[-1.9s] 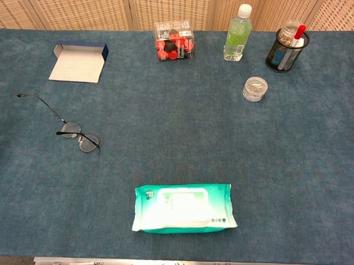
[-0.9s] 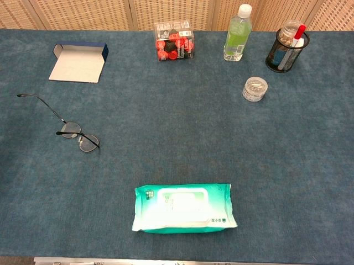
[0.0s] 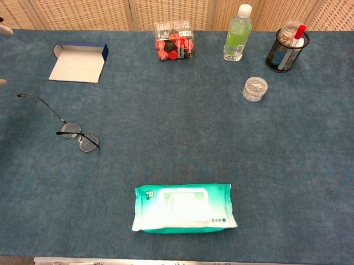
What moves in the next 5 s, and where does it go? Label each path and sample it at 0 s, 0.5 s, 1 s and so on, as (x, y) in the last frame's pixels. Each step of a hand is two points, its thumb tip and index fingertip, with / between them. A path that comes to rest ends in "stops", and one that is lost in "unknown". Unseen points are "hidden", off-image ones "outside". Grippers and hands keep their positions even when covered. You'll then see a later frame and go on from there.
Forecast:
black wire-frame eyeglasses: (72, 132) (72, 132) (72, 132) (74, 133) (76, 135) (78, 136) (79, 136) (79, 136) (79, 136) (78, 137) (76, 139)
white and black five-fingered robot hand: (6, 82)/(13, 33) (17, 86)/(21, 36) (28, 90)/(30, 39) (40, 98)/(44, 46) (54, 111)/(62, 60) (65, 125)/(79, 79) (61, 124)/(77, 80) (59, 115)/(72, 69) (70, 116)/(82, 70) (78, 124)/(91, 80) (83, 133)/(99, 91)

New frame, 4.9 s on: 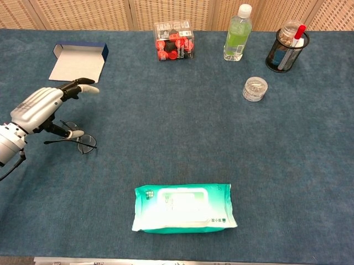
white and black five-fingered robot hand: (83, 132)/(98, 91) (84, 134)/(99, 92) (53, 131)/(64, 77) (51, 148)/(69, 90) (66, 145)/(80, 82) (69, 135)/(76, 71) (68, 127)/(70, 65) (71, 124)/(73, 64) (75, 125)/(78, 65) (75, 123)/(79, 66) (76, 122)/(80, 67)

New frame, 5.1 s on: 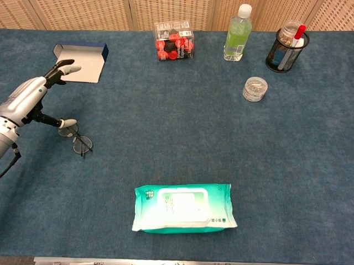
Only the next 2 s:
white and black five-fingered robot hand: (76, 121)/(80, 68) (79, 125)/(86, 75) (81, 128)/(87, 79) (66, 118)/(70, 58) outside

